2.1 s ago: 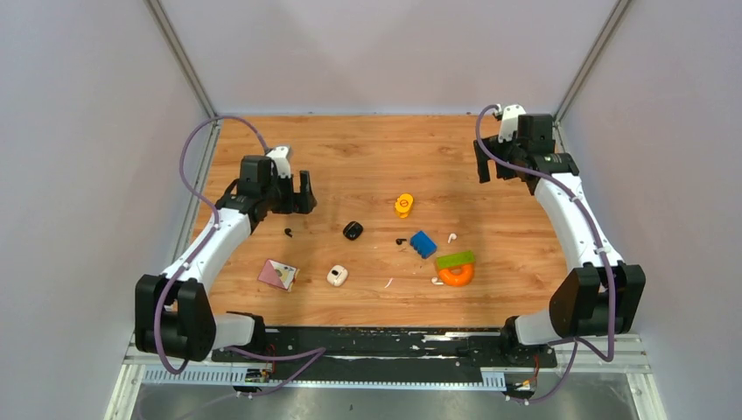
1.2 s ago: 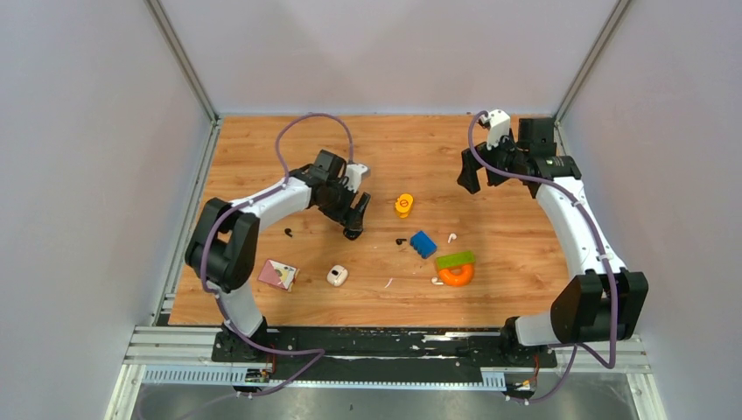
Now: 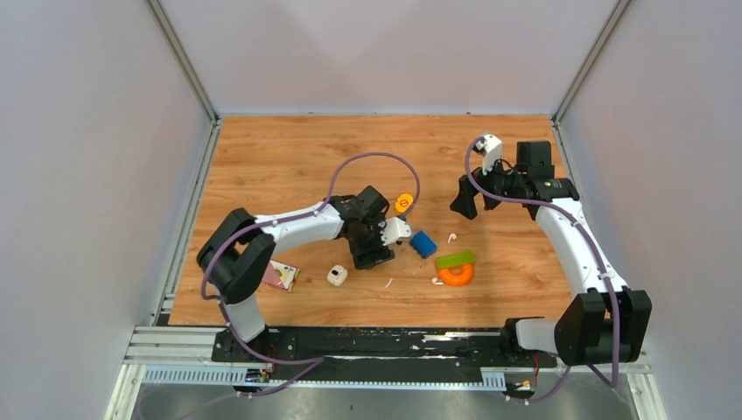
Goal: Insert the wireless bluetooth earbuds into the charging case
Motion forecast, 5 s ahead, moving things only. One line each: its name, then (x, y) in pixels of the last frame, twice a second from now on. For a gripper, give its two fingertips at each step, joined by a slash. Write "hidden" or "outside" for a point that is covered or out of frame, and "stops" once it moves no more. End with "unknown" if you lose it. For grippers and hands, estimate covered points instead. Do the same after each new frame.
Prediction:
black charging case: hidden (379, 252) (379, 252) (379, 252) (379, 252) hidden hidden hidden hidden (368, 180) (382, 196)
robot's left gripper: (366, 244)/(371, 267) (320, 174)/(344, 187) (292, 203)/(315, 196) (294, 198)/(315, 191) (298, 194)/(318, 186) (301, 196)/(319, 190) (342, 176)/(351, 179) (360, 180)/(367, 182) (372, 180)/(375, 181) (374, 181)/(376, 183) (387, 196)/(387, 202)
robot's right gripper: (451, 206)/(473, 188) (409, 239)/(408, 211) (387, 252)/(375, 230) (390, 262)/(377, 241) (388, 263)/(377, 246) (384, 251)/(379, 236) (376, 194)/(378, 176) (371, 189)/(374, 171) (368, 187)/(372, 169) (379, 195)/(385, 163) (398, 201)/(397, 185)

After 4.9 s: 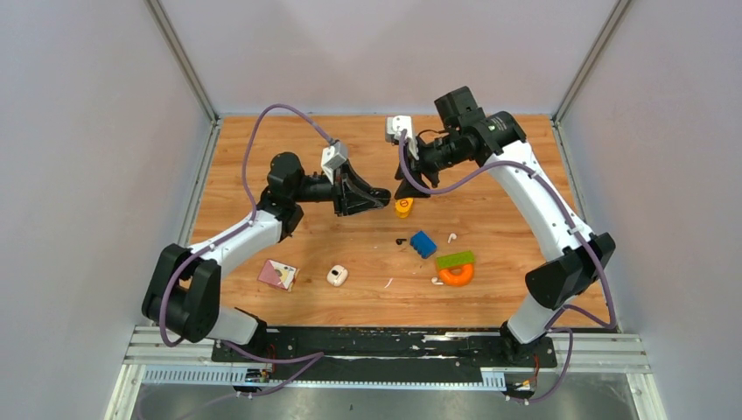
black charging case: (380, 196) (391, 196) (392, 195) stops
robot's left gripper: (383, 197)/(383, 203) (395, 196)/(395, 203) (397, 193)/(397, 203) stops
robot's right gripper: (396, 195)/(396, 178) (395, 207)/(394, 193) (398, 201)/(398, 193) (399, 199)/(400, 192) (400, 201)/(400, 193) (401, 199)/(402, 192) stops

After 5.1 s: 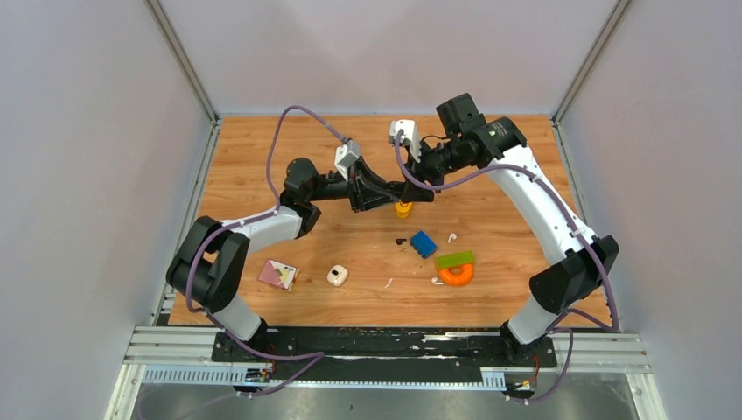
black charging case: (395, 190) (395, 187) (394, 182) (376, 166) (342, 147) (332, 153) stops
robot's left gripper: (399, 192)/(400, 198) (400, 189)/(400, 195) (399, 188)/(399, 194) (382, 174)/(383, 179) (341, 150)/(343, 154) (334, 161)/(337, 164) stops
robot's right gripper: (403, 200)/(405, 186) (399, 194)/(402, 180) (404, 170)/(409, 163) (442, 152)/(448, 144) (416, 218)/(416, 209) (394, 233)/(392, 225) (396, 240)/(393, 231) (397, 244)/(394, 235) (399, 247)/(396, 239) (399, 243)/(397, 239) (383, 206)/(383, 201)

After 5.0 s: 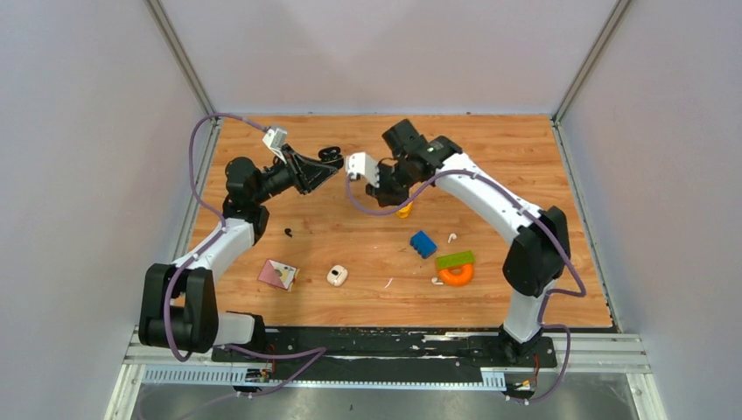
black charging case: (330, 158) (338, 152) (345, 146) stops
robot's left gripper: (333, 165)/(336, 167) (345, 163)/(347, 166) (349, 154)/(352, 157) stops
robot's right gripper: (382, 204)/(382, 199) (362, 136)/(365, 131) (354, 125)/(358, 120) (346, 126)/(349, 121) (346, 130)/(349, 125) stops

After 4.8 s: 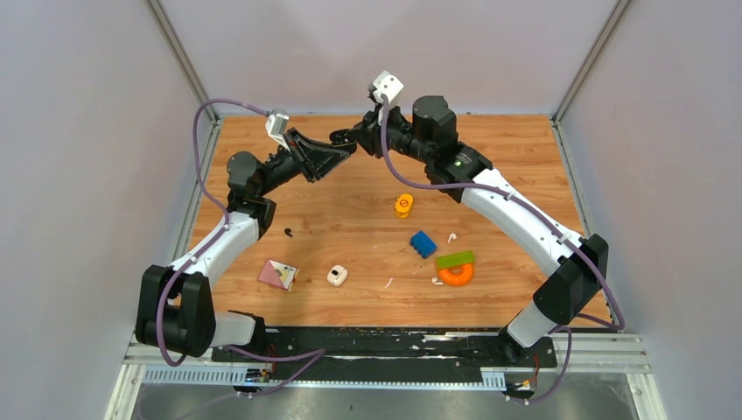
black charging case: (342, 140) (342, 141) (339, 142) (333, 142) (326, 143) (321, 141) (317, 139) (311, 140) (308, 147) stops
robot's left gripper: (347, 149)/(349, 152) (347, 150)/(349, 153) (344, 156)/(347, 159) (329, 154)/(332, 156) (328, 151)/(331, 154) (325, 150)/(328, 152) (319, 146)/(323, 148) (311, 146)/(315, 149) (310, 154)/(314, 157) stops
robot's right gripper: (349, 131)/(353, 127) (347, 127)/(351, 122) (361, 140)/(363, 133) (387, 214)/(387, 208) (387, 249)/(385, 241) (383, 241)/(382, 233) (370, 277)/(363, 267) (355, 307)/(347, 297) (357, 307)/(349, 298) (354, 304)/(349, 299) (345, 287)/(344, 284)

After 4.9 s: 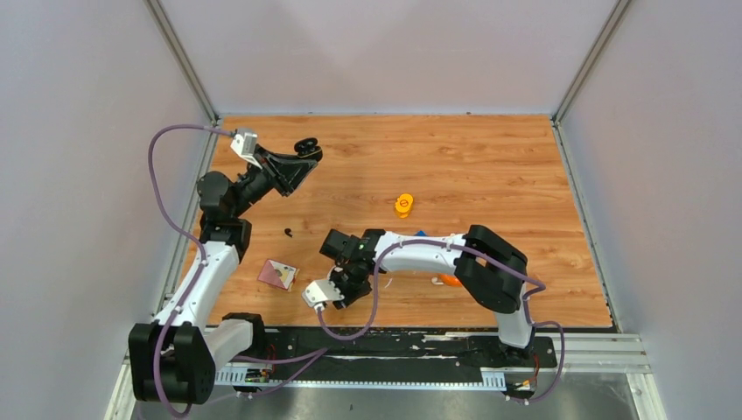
robot's right gripper: (351, 301)/(348, 297) (348, 235)/(348, 231) (369, 238)/(369, 231) (365, 262)/(369, 253) (366, 259)/(370, 250) (380, 252)/(377, 239) (379, 262)/(371, 251) stops

